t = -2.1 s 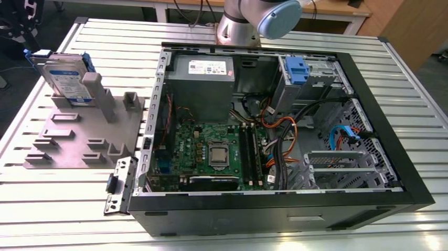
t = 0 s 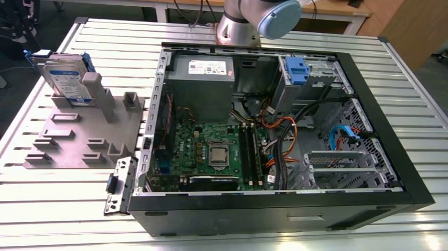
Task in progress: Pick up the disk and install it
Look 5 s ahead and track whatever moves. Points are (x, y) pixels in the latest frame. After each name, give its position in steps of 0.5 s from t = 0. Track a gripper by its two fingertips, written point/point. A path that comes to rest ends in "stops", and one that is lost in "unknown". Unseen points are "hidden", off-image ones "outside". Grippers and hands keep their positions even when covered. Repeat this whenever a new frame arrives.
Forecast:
gripper: (37, 51)/(37, 51) (37, 51)/(37, 51) (38, 51)/(37, 52) (42, 49)/(36, 54) (46, 46)/(34, 57) stops

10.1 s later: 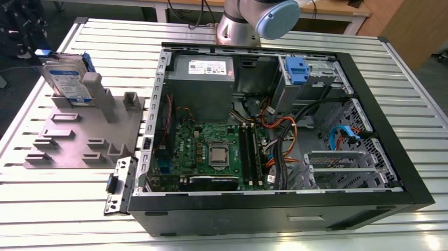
gripper: (49, 51)/(39, 65) (50, 53)/(40, 67) (50, 53)/(40, 67) (50, 52)/(40, 66) (52, 52)/(42, 66) (53, 54)/(43, 68) (54, 56)/(45, 70) (57, 61)/(48, 75) stops

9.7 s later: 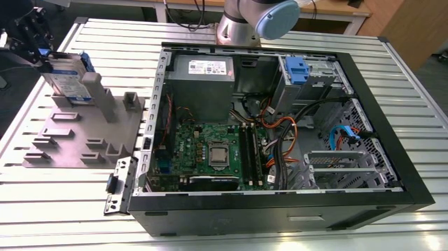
hard disk in blue caddy: (65, 77) (65, 76) (64, 75) (64, 74) (64, 73) (63, 72) (63, 71) stops
gripper: (55, 64)/(49, 72) (52, 60)/(46, 68) (52, 59)/(46, 68) (52, 59)/(46, 67) (51, 58)/(46, 67) (51, 57)/(45, 66) (50, 57)/(44, 65) (50, 56)/(44, 65) stops

